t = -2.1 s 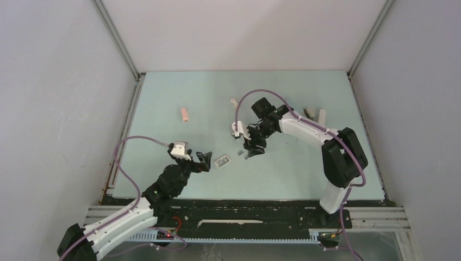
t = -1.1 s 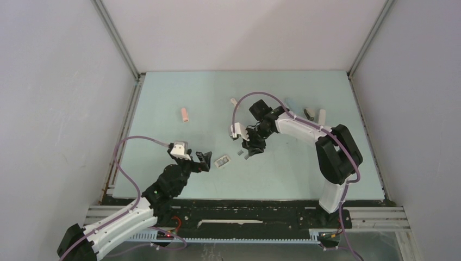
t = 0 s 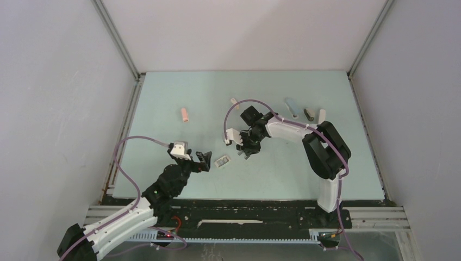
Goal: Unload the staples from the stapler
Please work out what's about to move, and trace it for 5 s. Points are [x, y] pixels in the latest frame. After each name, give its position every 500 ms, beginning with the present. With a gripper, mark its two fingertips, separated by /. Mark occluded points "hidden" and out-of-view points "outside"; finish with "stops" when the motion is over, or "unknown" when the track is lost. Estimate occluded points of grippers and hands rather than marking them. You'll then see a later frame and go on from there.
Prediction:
grey staple strip: [247, 156] [247, 156] [247, 157] [246, 157] [246, 157] [247, 157] [247, 156] [246, 156] [243, 155] [233, 159] [226, 162]
robot's right gripper: [247, 155]/[246, 153] [247, 156]/[247, 154] [247, 157]/[247, 157] [247, 156]/[247, 156] [246, 155]/[246, 155] [247, 155]/[247, 155] [248, 156]/[248, 155] [247, 155]/[247, 155] [244, 154]/[244, 154] [234, 161]/[234, 161] [223, 163]/[223, 163]

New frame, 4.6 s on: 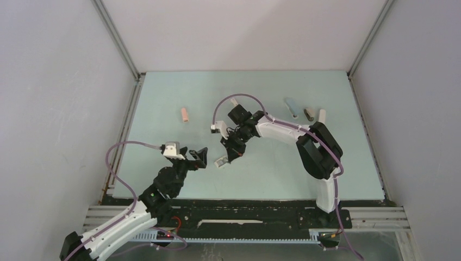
robot's right gripper: [229, 160]/[229, 160] [223, 163]/[223, 163] [222, 159]/[222, 159] [223, 156]/[223, 156] [224, 156]/[224, 156] [225, 158]/[225, 158] [226, 158]/[226, 158] [227, 159]/[227, 158] [226, 160]/[228, 158] [225, 155]/[227, 153] [241, 155]/[241, 146]

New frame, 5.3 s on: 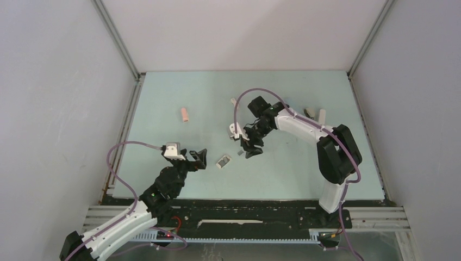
robot's right gripper: [246, 157]/[241, 146] [241, 154]/[237, 147] [242, 153]/[239, 149] [242, 151]/[240, 147] [242, 151]/[239, 146] [242, 151]/[240, 146] [242, 148]/[240, 144] [241, 150]/[240, 147] stops

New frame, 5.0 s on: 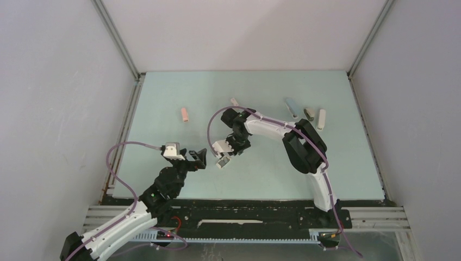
robot's right gripper: [240, 152]/[240, 151] [240, 152]/[240, 152] [241, 152]/[241, 152] [241, 152]/[241, 152] [242, 153]/[242, 153] [242, 153]/[242, 152] [246, 158]/[242, 148] stops

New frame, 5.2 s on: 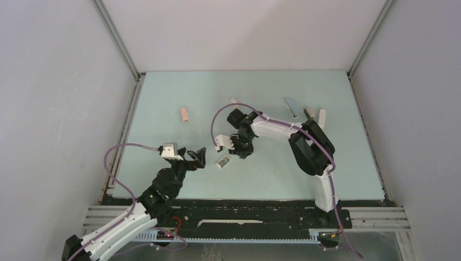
grey staple strip: [242, 155] [240, 157] [234, 160] [228, 164] [224, 163] stops
robot's right gripper: [243, 157]/[242, 156] [240, 159]/[240, 158] [234, 162]/[234, 161] [228, 165]/[228, 164] [224, 164]/[224, 163] [221, 163]/[221, 163] [220, 163]/[221, 163] [220, 164]/[221, 163] [221, 163]/[222, 163] stops

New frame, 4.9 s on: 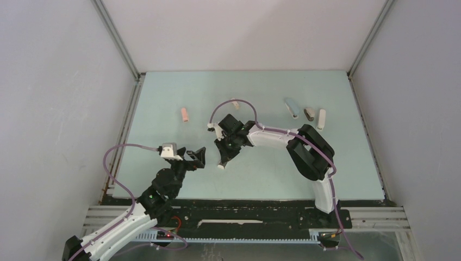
robot's left gripper: [185, 147]/[204, 147] [185, 147]/[204, 147] [185, 147]/[204, 147] [185, 147]/[204, 147] [185, 147]/[204, 147] [185, 148]/[204, 147] [186, 150]/[205, 149] [195, 149]/[212, 148] [200, 135]/[216, 133] [193, 133]/[210, 132] [189, 136]/[207, 135]
robot's right gripper: [224, 161]/[225, 161] [224, 162]/[225, 161] [223, 163]/[225, 161] [222, 160]/[225, 157] [224, 157]/[226, 153] [236, 151]/[236, 146] [251, 139]/[251, 133] [256, 135]/[256, 128] [257, 131]/[258, 124] [255, 122]/[260, 111] [242, 102]/[247, 94]

